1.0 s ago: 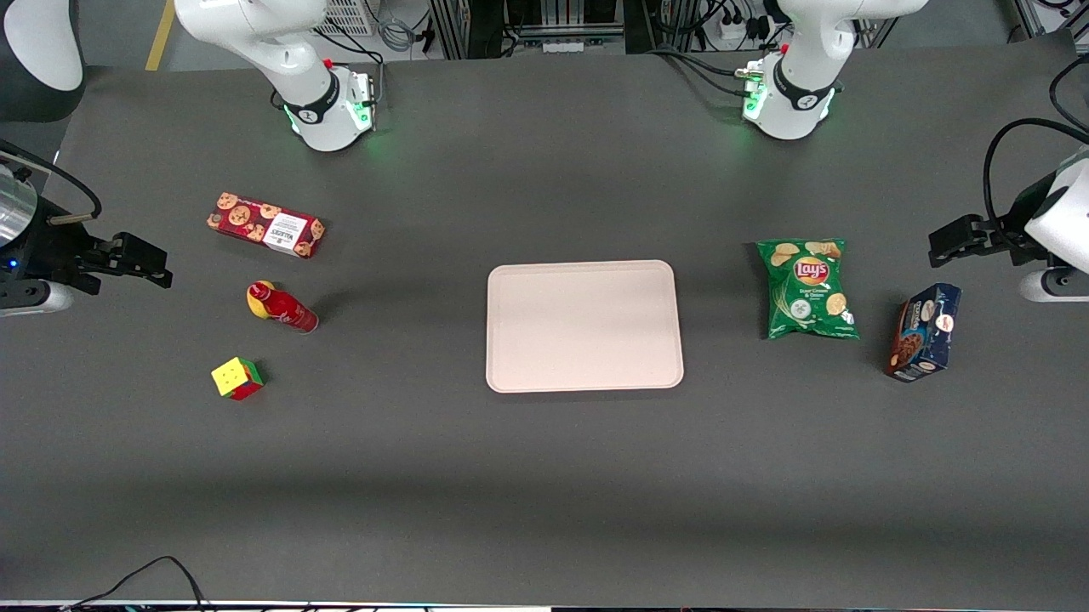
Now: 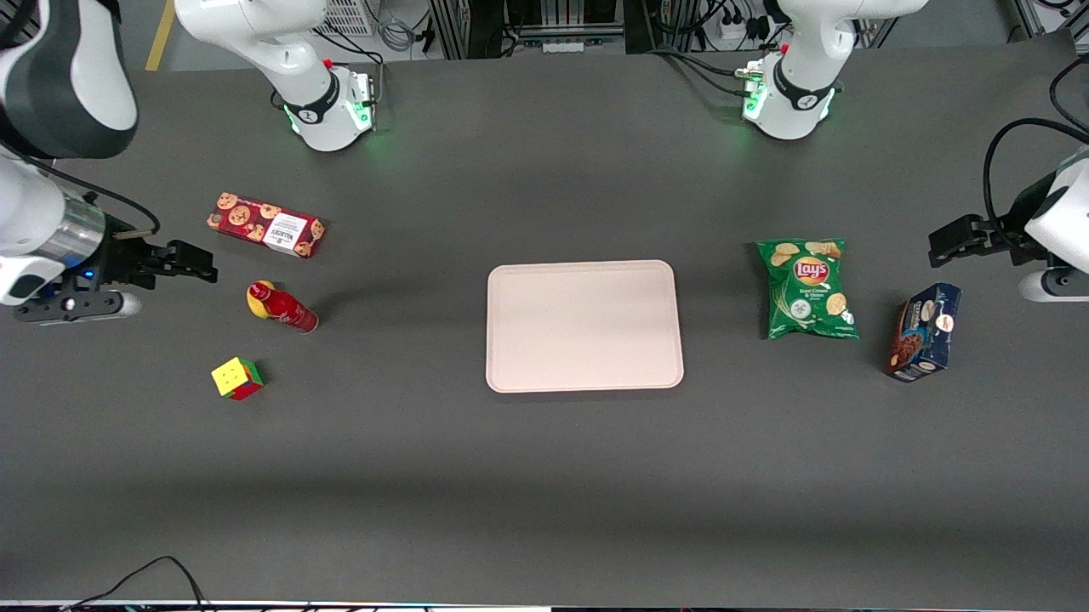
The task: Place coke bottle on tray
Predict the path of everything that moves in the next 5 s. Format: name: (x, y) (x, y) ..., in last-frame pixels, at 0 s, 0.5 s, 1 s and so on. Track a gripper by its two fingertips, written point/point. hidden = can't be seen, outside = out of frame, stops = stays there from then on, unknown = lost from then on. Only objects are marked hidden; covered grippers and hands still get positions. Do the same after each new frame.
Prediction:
red coke bottle: (286, 308) (286, 308) (286, 308) (286, 308) (286, 308) (281, 305) (264, 294) (254, 272) (332, 274) (413, 290) (494, 306)
gripper: (157, 283)/(214, 277) (211, 277)/(260, 271) (237, 291)/(284, 284) (241, 297)/(286, 290) (251, 299)/(283, 294) (259, 298)/(276, 296) (228, 282)/(246, 279) (211, 250)/(233, 246) (305, 252)/(328, 250) (420, 258)/(442, 257) (486, 283)/(506, 284)

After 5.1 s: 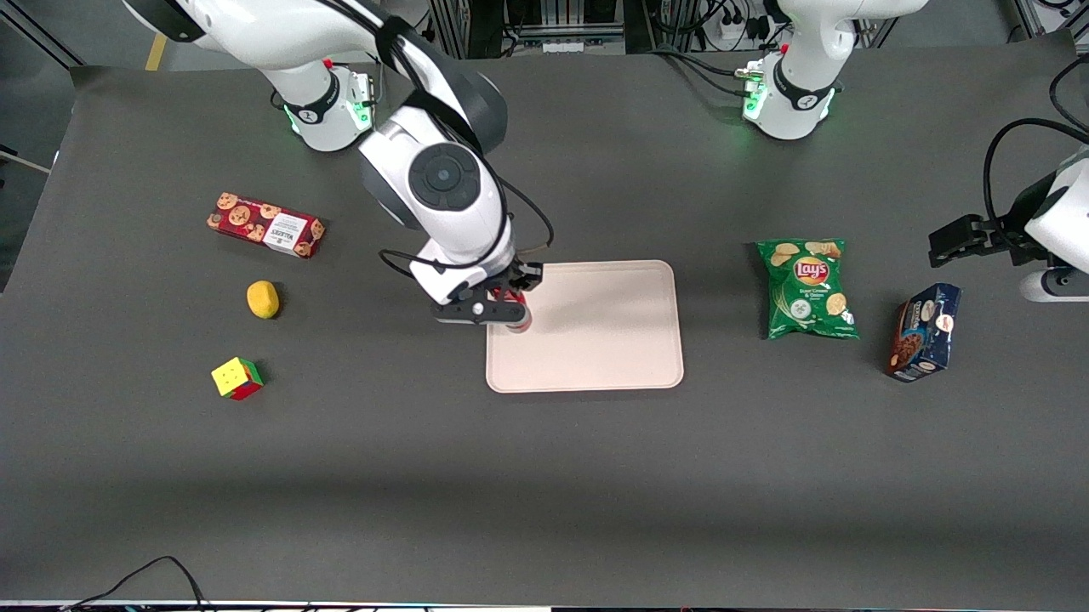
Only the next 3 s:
gripper: (497, 290)/(516, 291) (503, 300)/(521, 301) (500, 301)/(517, 302) (496, 303)/(523, 304) (468, 311)/(519, 316) (337, 306)/(395, 312) (170, 287)/(231, 287)

